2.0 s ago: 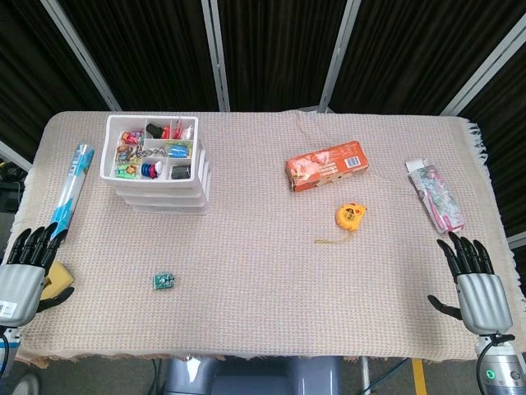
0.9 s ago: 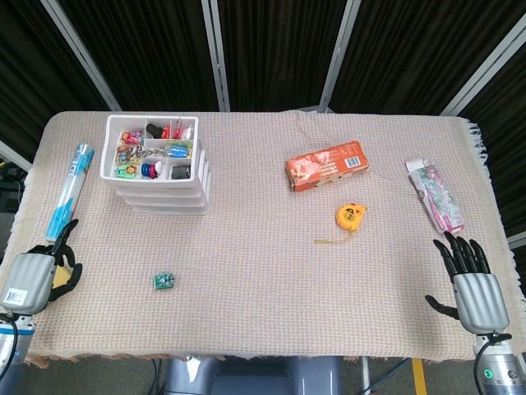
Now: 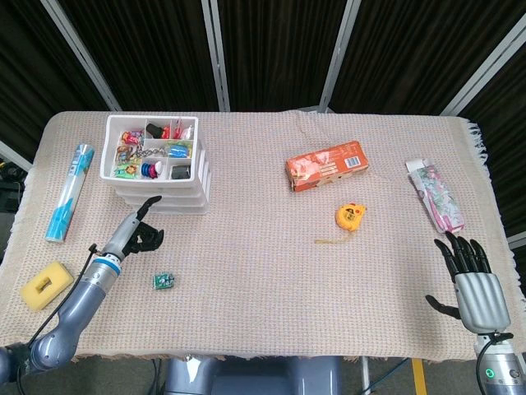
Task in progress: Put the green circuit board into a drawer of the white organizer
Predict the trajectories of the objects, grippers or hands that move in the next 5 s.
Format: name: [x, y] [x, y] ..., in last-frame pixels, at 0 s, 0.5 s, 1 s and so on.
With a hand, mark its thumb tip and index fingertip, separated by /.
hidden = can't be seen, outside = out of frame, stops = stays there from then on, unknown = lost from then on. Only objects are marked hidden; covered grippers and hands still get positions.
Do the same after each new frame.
clear plastic drawer: [155, 164] [155, 164] [155, 166] [154, 168] [154, 166] [155, 165] [155, 165] [155, 168] [155, 175] [154, 197] [154, 209]
left robot hand: [162, 230]/[161, 197] [169, 225]/[167, 193] [172, 223]/[172, 196] [165, 225]/[169, 201] [146, 227]/[153, 204] [125, 222]/[132, 196] [109, 214]/[115, 189] [107, 211]/[114, 191] [107, 208]/[115, 198] [106, 206]/[112, 207] [108, 216]/[113, 220]

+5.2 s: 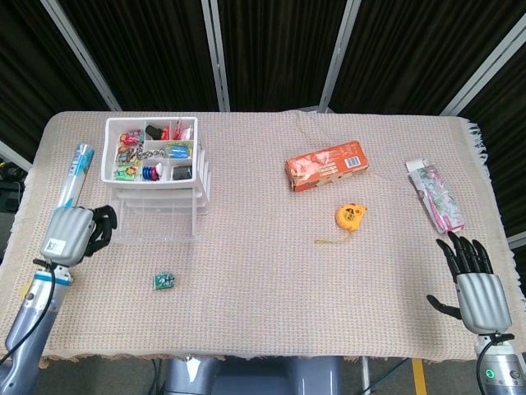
green circuit board: [164, 281] [164, 281] [164, 281] [164, 281] [164, 281] [165, 283] [170, 285] [170, 264] [164, 234] [156, 217] [154, 230]
left robot hand: [109, 222]/[115, 226] [113, 307]/[131, 263] [120, 320]/[146, 267] [141, 298]/[157, 265] [154, 292]/[164, 267] [160, 291]/[169, 270] [166, 293]/[174, 275] [165, 273]/[172, 254] [158, 243]/[164, 222] [149, 223]/[155, 198] [143, 234]/[154, 207]

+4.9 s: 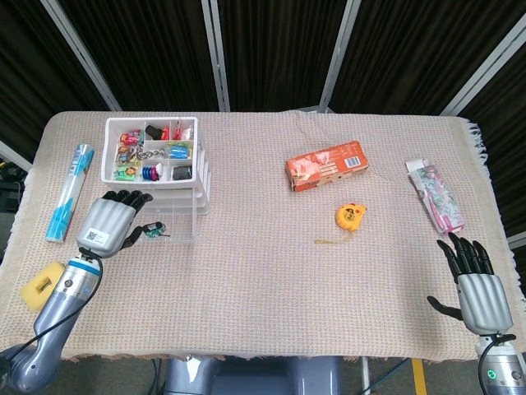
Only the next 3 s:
green circuit board: [154, 230] [154, 230] [154, 229] [153, 223] [152, 201] hidden hidden
clear plastic drawer: [154, 209] [154, 209] [154, 209] [154, 203] [154, 180] [154, 165] [154, 163]
left robot hand: [141, 228]/[152, 198] [148, 259]/[162, 239] [150, 277]/[162, 261] [159, 264]/[171, 248] [161, 234]/[169, 217] [149, 213]/[154, 196] [117, 249]/[131, 217]

